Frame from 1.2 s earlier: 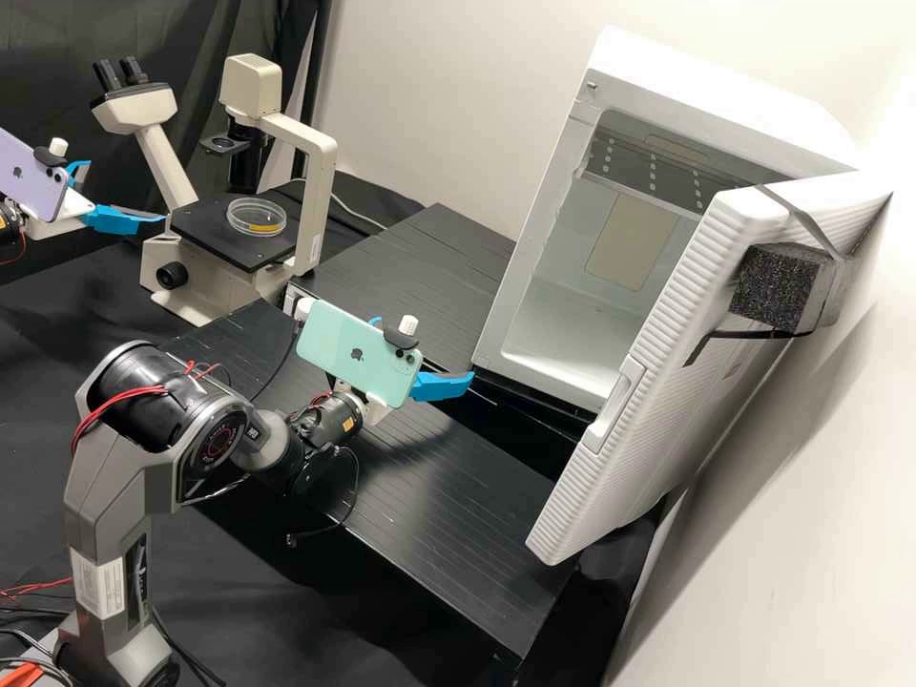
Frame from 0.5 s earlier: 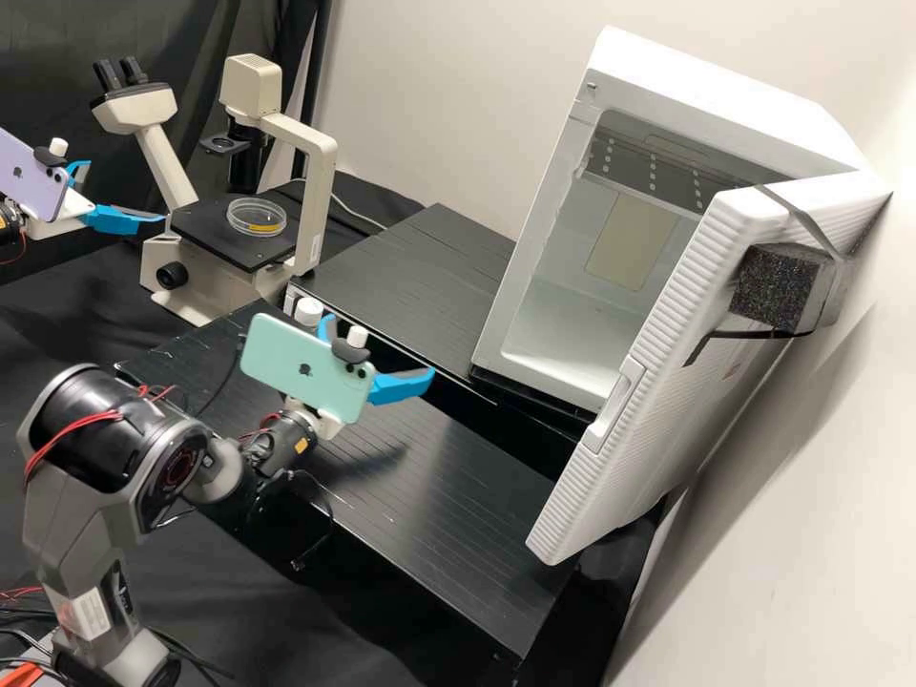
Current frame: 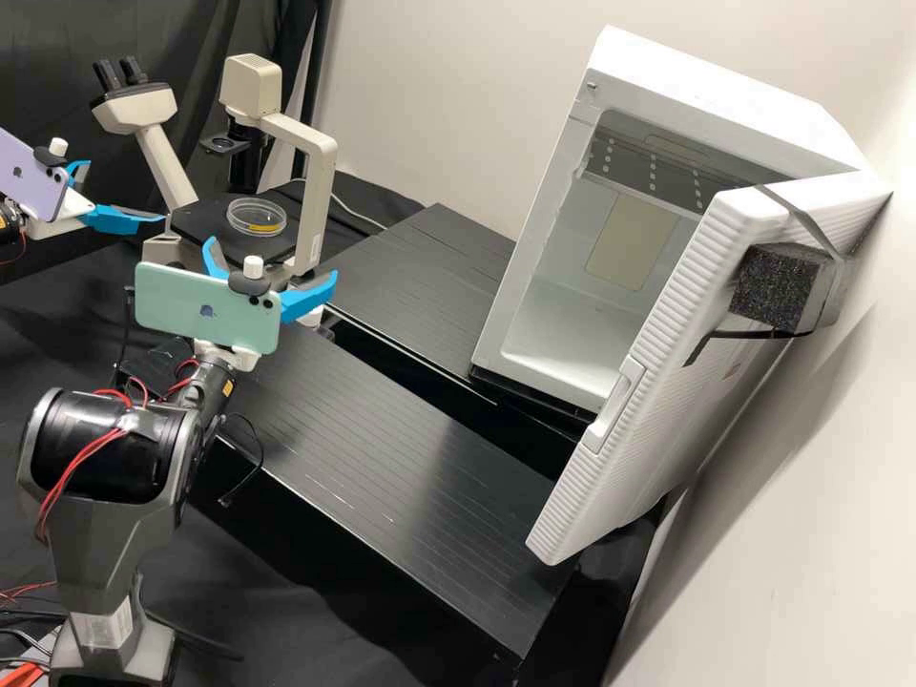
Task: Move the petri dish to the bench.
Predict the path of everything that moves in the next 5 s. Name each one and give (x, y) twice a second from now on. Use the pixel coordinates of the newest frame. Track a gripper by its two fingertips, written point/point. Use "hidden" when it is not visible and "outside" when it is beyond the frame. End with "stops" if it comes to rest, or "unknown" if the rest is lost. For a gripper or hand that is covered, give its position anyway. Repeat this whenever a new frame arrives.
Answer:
robot's right gripper: (339, 285)/(202, 246) (300, 222)/(161, 188) (292, 223)/(167, 191) (293, 228)/(177, 197) (298, 242)/(189, 203) (300, 239)/(194, 204) (292, 235)/(211, 207) (292, 236)/(211, 210) (292, 236)/(211, 210) (296, 239)/(215, 212) (288, 239)/(203, 210)

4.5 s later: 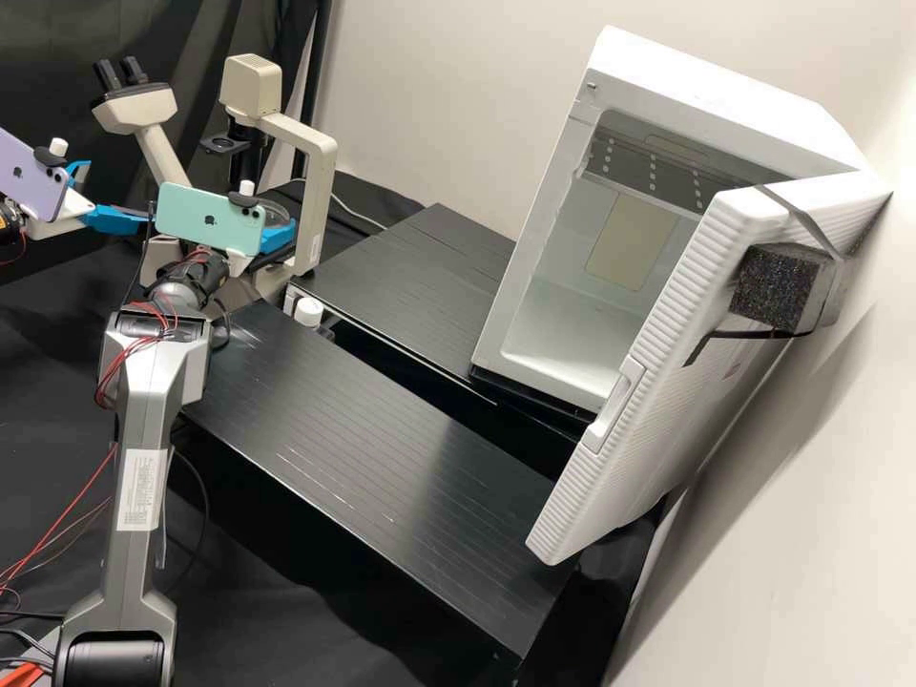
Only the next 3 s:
clear petri dish with yellow contents: (262, 219) (263, 229) (263, 239) (311, 308) (355, 397) (364, 420) (364, 422)
robot's right gripper: (296, 239)/(215, 212) (288, 239)/(203, 210) (302, 249)/(211, 218) (351, 322)/(262, 287) (401, 433)/(318, 380) (406, 459)/(301, 385) (407, 455)/(302, 378)

